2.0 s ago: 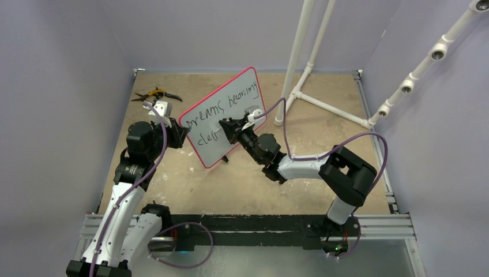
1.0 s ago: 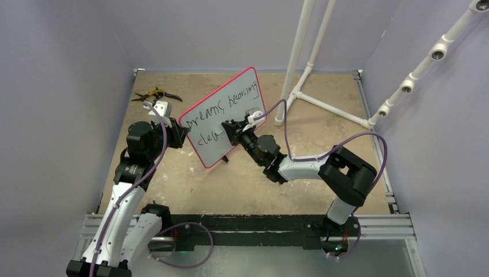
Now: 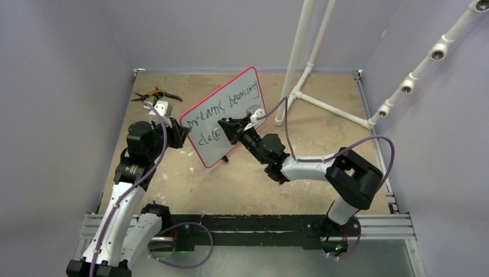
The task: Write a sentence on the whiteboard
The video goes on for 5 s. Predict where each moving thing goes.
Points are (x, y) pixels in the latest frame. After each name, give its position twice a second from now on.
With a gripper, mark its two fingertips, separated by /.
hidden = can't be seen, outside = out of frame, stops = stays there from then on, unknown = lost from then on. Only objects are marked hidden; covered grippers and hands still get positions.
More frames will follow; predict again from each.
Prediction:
robot's right gripper: (220, 119)/(221, 118) (220, 117)/(221, 117) (221, 117)/(222, 117) (221, 117)/(222, 116) (222, 118)/(223, 117) (225, 119)/(226, 119) (223, 117)/(224, 116) (225, 114)/(226, 114) (229, 117)/(230, 116) stops

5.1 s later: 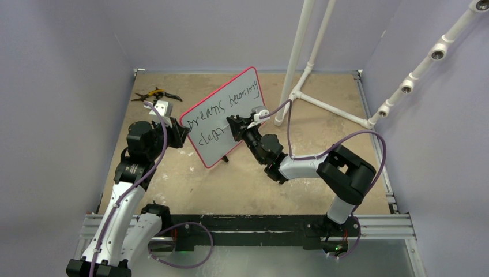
white marker pen: (231, 123) (233, 119) (235, 120) (234, 118) (232, 116) (232, 118) (231, 120) (235, 125) (237, 122) (238, 121) (245, 124)
robot's left gripper: (187, 127)/(189, 128) (187, 127)/(189, 128) (187, 127)/(189, 128) (187, 127)/(189, 128) (186, 127)/(189, 128) (186, 127)/(189, 128) (186, 127)/(189, 128) (185, 127)/(190, 129) (178, 125)/(192, 129) stops
robot's right gripper: (229, 116)/(230, 115) (232, 112)/(233, 112) (235, 112)/(236, 112) (232, 109)/(233, 109) (230, 109)/(231, 109) (229, 110)/(230, 110) (228, 113)/(229, 113) (232, 117)/(233, 117) (235, 114)/(236, 114) (235, 114)/(236, 113) (243, 117)/(244, 116)

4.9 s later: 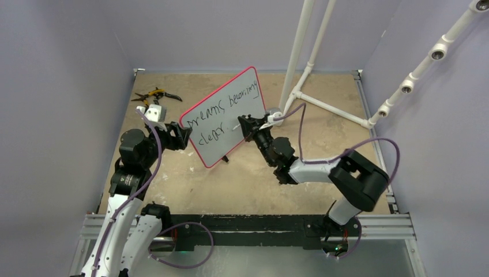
white marker pen: (242, 123) (263, 132) (290, 139) (303, 138) (305, 138) (306, 138) (300, 139) (282, 139) (265, 138) (261, 138) (258, 140)
black marker cap: (283, 181) (283, 181) (283, 181) (283, 181) (283, 181) hidden hidden (248, 154) (239, 159) stops
robot's left gripper: (175, 124)/(191, 128) (182, 113)/(196, 118) (251, 133)/(261, 143) (278, 175)/(287, 185) (280, 177)/(288, 187) (282, 180)/(284, 183) (271, 176)/(271, 177) (241, 154)/(242, 155) (238, 162)/(239, 163) stops
robot's right gripper: (240, 115)/(241, 115) (261, 126)/(262, 125) (292, 132)/(293, 132) (305, 130)/(306, 131) (309, 129)/(309, 129) (307, 130)/(308, 130) (301, 132)/(302, 132) (280, 129)/(280, 129) (264, 127)/(265, 127) (259, 129)/(260, 129) (257, 132)/(258, 132)

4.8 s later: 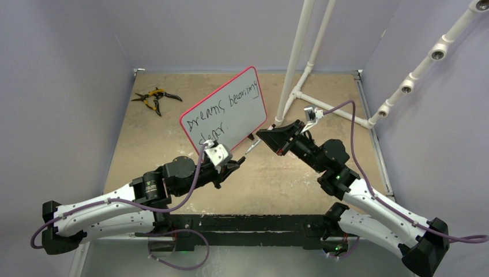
white marker pen: (259, 139) (258, 141) (255, 144) (254, 144) (254, 148) (252, 155) (252, 155) (252, 155) (248, 157) (244, 161) (240, 167)
black marker cap: (241, 161) (240, 160) (240, 161) (241, 160) (243, 163) (242, 170) (243, 170) (244, 170) (240, 171) (236, 174) (232, 179)
robot's left gripper: (238, 163)/(239, 164) (238, 162)/(239, 164) (238, 163)/(239, 164) (238, 162)/(239, 163) (243, 161)/(243, 162) (237, 163)/(245, 175) (240, 171)/(250, 183) (243, 173)/(248, 178) (245, 173)/(247, 174) (239, 176)/(240, 178) (236, 181)/(237, 183)
robot's right gripper: (258, 131)/(259, 130) (256, 133)/(257, 133) (254, 135)/(254, 135) (250, 139)/(250, 138) (250, 139)/(251, 138) (250, 148)/(250, 148) (250, 147)/(250, 147) (249, 149)/(249, 149) (246, 151)/(246, 151) (239, 158)/(239, 158) (236, 165)/(236, 164)

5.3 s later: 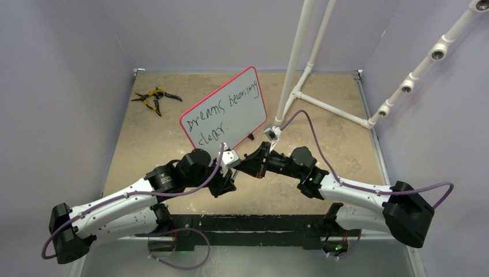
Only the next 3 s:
white marker pen: (238, 170) (236, 171) (236, 171) (246, 167) (270, 167) stops
black marker cap: (231, 182) (230, 183) (230, 183) (239, 180) (264, 178) stops
robot's left gripper: (235, 184)/(236, 185) (234, 186)/(235, 188) (233, 188)/(233, 190) (234, 155)/(242, 166) (226, 124)/(240, 135) (183, 79)/(204, 81) (127, 118)/(153, 107)
robot's right gripper: (232, 168)/(233, 168) (231, 171)/(232, 170) (229, 173)/(229, 172) (245, 166)/(246, 165) (265, 156)/(283, 158) (300, 116)/(321, 122) (319, 111)/(341, 118)

